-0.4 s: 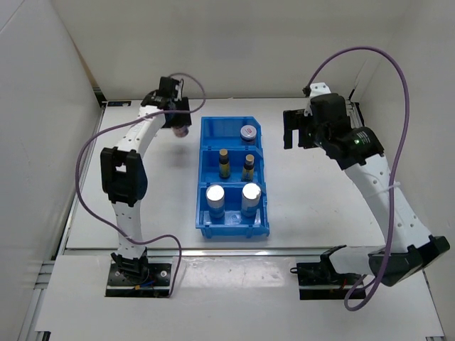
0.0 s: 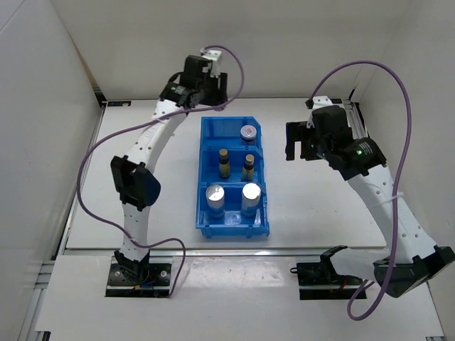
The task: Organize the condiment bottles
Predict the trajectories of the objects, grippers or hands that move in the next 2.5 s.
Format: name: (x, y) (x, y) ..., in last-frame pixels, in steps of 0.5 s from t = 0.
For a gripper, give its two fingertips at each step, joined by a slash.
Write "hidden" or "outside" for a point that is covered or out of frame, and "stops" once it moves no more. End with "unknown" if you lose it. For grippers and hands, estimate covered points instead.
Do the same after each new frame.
small jar with white and red lid: (218, 102) (220, 125) (220, 134) stops
robot's left gripper: (209, 97)/(225, 99) (215, 135)/(229, 138) (213, 131)/(233, 135) (190, 87)/(216, 89) (147, 159)/(173, 162) (131, 171)/(158, 172)
robot's right gripper: (287, 149)/(316, 146) (293, 161)/(322, 158) (295, 164)/(324, 162) (299, 172)/(329, 171) (296, 189)/(324, 189) (296, 183)/(323, 183)

